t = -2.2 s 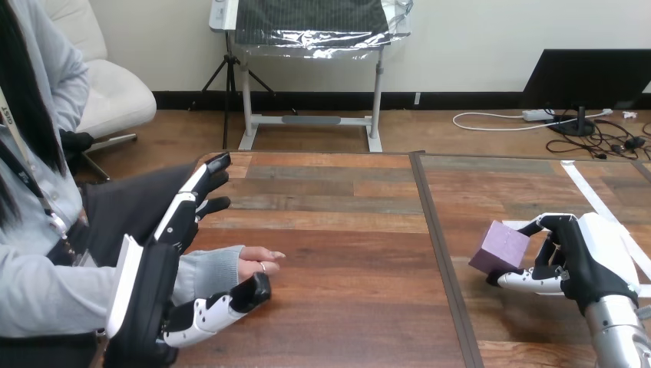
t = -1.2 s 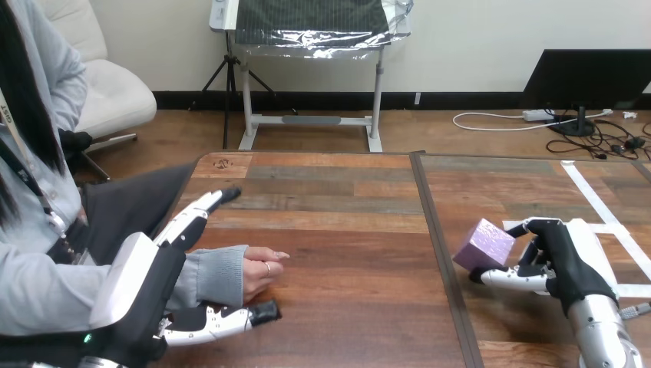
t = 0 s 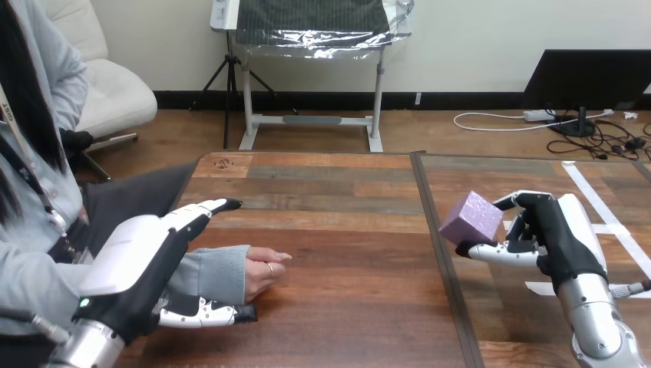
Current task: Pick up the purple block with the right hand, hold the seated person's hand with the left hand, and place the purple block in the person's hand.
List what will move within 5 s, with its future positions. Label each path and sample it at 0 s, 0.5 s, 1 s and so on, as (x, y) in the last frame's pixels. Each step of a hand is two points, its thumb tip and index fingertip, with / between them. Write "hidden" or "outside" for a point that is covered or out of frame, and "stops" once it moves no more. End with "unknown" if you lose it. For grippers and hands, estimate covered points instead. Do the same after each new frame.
purple block: (471, 222) (464, 213) (460, 204) (455, 195) (454, 193) (452, 192) (451, 193) (442, 201) (434, 208) (420, 219) (406, 229)
left robot hand: (254, 313)/(241, 204) (244, 315)/(238, 212) (234, 318)/(231, 225) (225, 322)/(224, 239) (219, 321)/(216, 247) (214, 318)/(207, 254) (212, 313)/(201, 255) (219, 311)/(202, 259) (226, 310)/(203, 259) (232, 308)/(208, 255) (239, 305)/(213, 251)
right robot hand: (458, 249)/(493, 208) (451, 241)/(487, 200) (446, 233)/(482, 191) (440, 224)/(479, 182) (438, 223)/(477, 179) (437, 223)/(476, 178) (435, 225)/(474, 179) (429, 233)/(465, 184) (421, 241)/(456, 191) (409, 250)/(441, 202) (397, 260)/(426, 212)
person's hand: (291, 257)/(284, 268) (293, 258)/(286, 269) (294, 259)/(287, 270) (295, 259)/(288, 270) (297, 261)/(289, 273) (299, 264)/(290, 276) (302, 266)/(292, 279) (302, 269)/(293, 282) (303, 262)/(296, 275) (305, 251)/(312, 278) (306, 240)/(328, 281)

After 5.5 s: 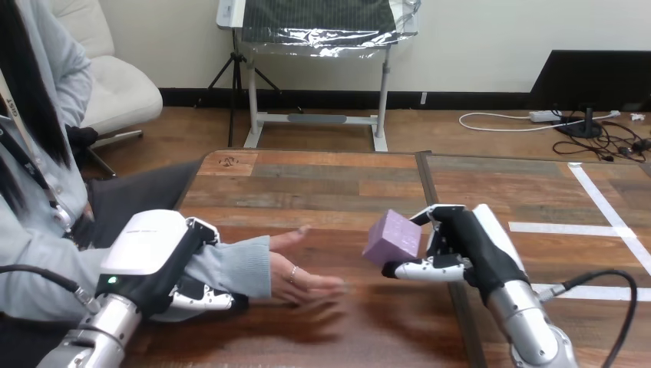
purple block: (392, 240) (374, 233) (357, 230) (346, 233) (342, 235) (341, 236) (341, 236) (340, 235) (339, 234) (339, 230) (341, 219)
left robot hand: (245, 303)/(218, 247) (256, 296)/(229, 240) (268, 288)/(240, 233) (275, 283)/(248, 228) (279, 282)/(251, 228) (280, 283)/(251, 228) (281, 283)/(252, 228) (281, 282)/(252, 227) (281, 280)/(251, 225) (281, 275)/(249, 220) (283, 268)/(252, 212)
right robot hand: (384, 269)/(411, 223) (366, 262)/(394, 216) (348, 259)/(378, 215) (337, 261)/(366, 218) (333, 265)/(360, 220) (332, 265)/(359, 221) (332, 265)/(358, 221) (331, 263)/(358, 220) (331, 262)/(357, 219) (330, 254)/(359, 219) (332, 243)/(361, 214)
person's hand: (308, 229)/(344, 284) (324, 222)/(358, 289) (334, 215)/(370, 292) (341, 205)/(378, 297) (344, 198)/(379, 299) (344, 199)/(378, 299) (345, 199)/(378, 299) (345, 199)/(378, 299) (344, 198)/(377, 298) (343, 193)/(375, 291) (342, 183)/(375, 281)

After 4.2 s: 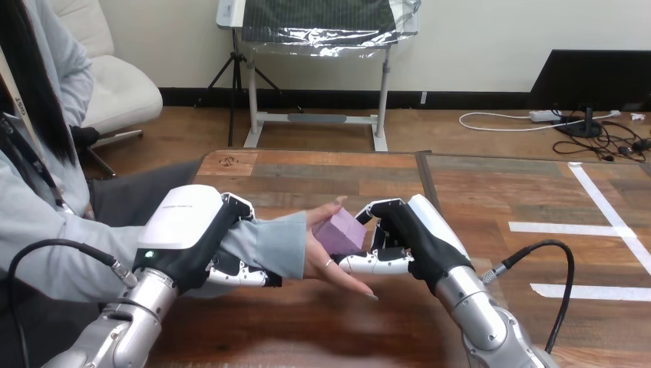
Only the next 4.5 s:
purple block: (339, 234) (340, 225) (342, 215) (341, 213) (341, 212) (339, 211) (339, 220) (338, 227) (337, 233) (336, 239)
left robot hand: (281, 280)/(250, 225) (282, 273)/(250, 216) (284, 265)/(253, 208) (283, 266)/(253, 208) (282, 267)/(253, 208) (280, 267)/(252, 208) (280, 269)/(255, 207) (277, 273)/(257, 210) (274, 278)/(258, 216) (271, 283)/(259, 221)
right robot hand: (331, 261)/(357, 219) (330, 249)/(360, 217) (333, 238)/(361, 212) (333, 236)/(362, 211) (333, 234)/(362, 209) (331, 230)/(360, 207) (337, 221)/(348, 202) (360, 200)/(354, 182) (386, 176)/(366, 158) (413, 152)/(378, 134)
person's hand: (344, 198)/(376, 298) (343, 189)/(375, 287) (342, 179)/(375, 278) (341, 177)/(377, 278) (340, 175)/(378, 279) (337, 175)/(377, 281) (339, 183)/(364, 260) (340, 190)/(358, 257) (340, 195)/(355, 261) (340, 201)/(352, 266)

